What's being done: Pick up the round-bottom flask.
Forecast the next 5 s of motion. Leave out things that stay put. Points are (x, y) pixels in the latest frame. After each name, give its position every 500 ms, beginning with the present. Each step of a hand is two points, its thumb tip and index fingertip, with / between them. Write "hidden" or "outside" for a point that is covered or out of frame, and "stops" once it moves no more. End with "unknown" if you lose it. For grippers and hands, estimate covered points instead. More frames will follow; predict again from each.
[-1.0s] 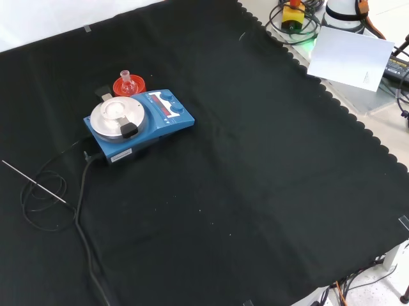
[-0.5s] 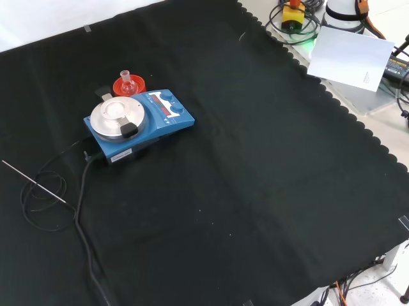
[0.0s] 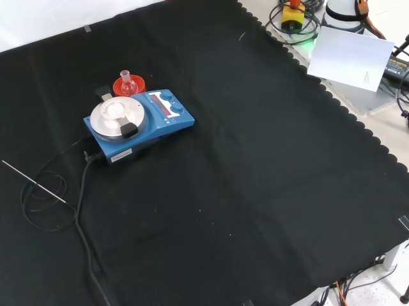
white robot hand: outside outside outside (154, 7)/(126, 0) (144, 17)/(121, 12) (136, 37)/(113, 31) (132, 57)/(111, 50) (130, 62)/(109, 53) (134, 69)/(111, 59) (133, 72)/(111, 62) (133, 75)/(111, 66)

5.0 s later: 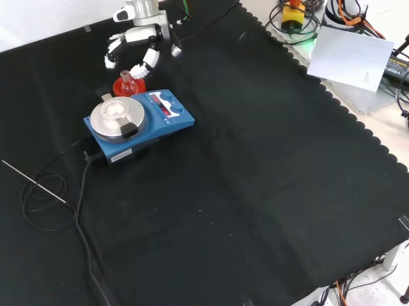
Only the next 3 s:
white robot hand: (133, 75)/(111, 66) (133, 78)/(111, 69) (132, 79)/(118, 73) (132, 80)/(120, 75) (131, 79)/(119, 73) stops

